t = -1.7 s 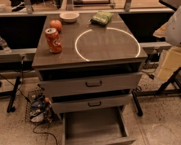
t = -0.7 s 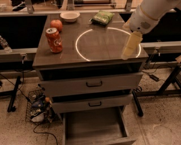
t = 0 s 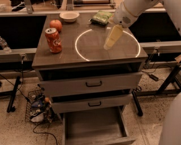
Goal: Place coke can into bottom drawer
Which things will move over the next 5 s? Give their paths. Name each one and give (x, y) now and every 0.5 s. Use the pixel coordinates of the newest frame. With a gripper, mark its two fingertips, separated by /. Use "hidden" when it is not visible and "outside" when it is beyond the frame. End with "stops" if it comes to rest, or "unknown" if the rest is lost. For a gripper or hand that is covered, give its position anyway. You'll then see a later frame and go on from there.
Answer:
red coke can: (54, 40) (54, 40) (54, 40) (54, 40) (52, 39) (56, 35) (68, 32) (81, 32) (86, 34) (84, 39) (90, 52)
robot gripper with yellow fingers: (106, 48)/(109, 20) (87, 48)/(93, 24) (67, 48)/(74, 27) (51, 48)/(58, 30) (45, 45)/(50, 34) (49, 39)/(55, 29) (61, 36)/(67, 26) (73, 36)/(79, 25) (79, 39)/(85, 27) (76, 43)/(82, 31) (82, 57)/(88, 42)

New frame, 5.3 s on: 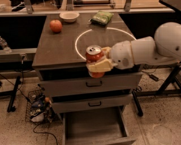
red coke can: (95, 61) (97, 73) (98, 85) (98, 97) (97, 111) (97, 117) (96, 119) (95, 123) (95, 123) (95, 122) (93, 123)
robot gripper with yellow fingers: (87, 67)/(94, 51) (89, 79)/(95, 63) (91, 90)/(96, 75) (92, 102)/(96, 89) (92, 116)/(96, 103) (92, 121)/(96, 109) (91, 123)/(95, 112) (90, 127)/(93, 117) (90, 126)/(93, 117) (90, 125)/(93, 117) (89, 127)/(91, 118)

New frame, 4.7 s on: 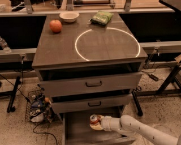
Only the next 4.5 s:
red coke can: (95, 122) (92, 124) (91, 124) (90, 124) (90, 124) (91, 124) (92, 124) stops
robot gripper with yellow fingers: (90, 125)/(93, 117) (88, 127)/(90, 118) (87, 128)/(89, 119) (87, 128)/(89, 119) (87, 128)/(89, 119) (87, 130)/(90, 118) (90, 134)/(95, 115) (95, 134)/(103, 112) (103, 132)/(112, 111) (109, 130)/(119, 110)

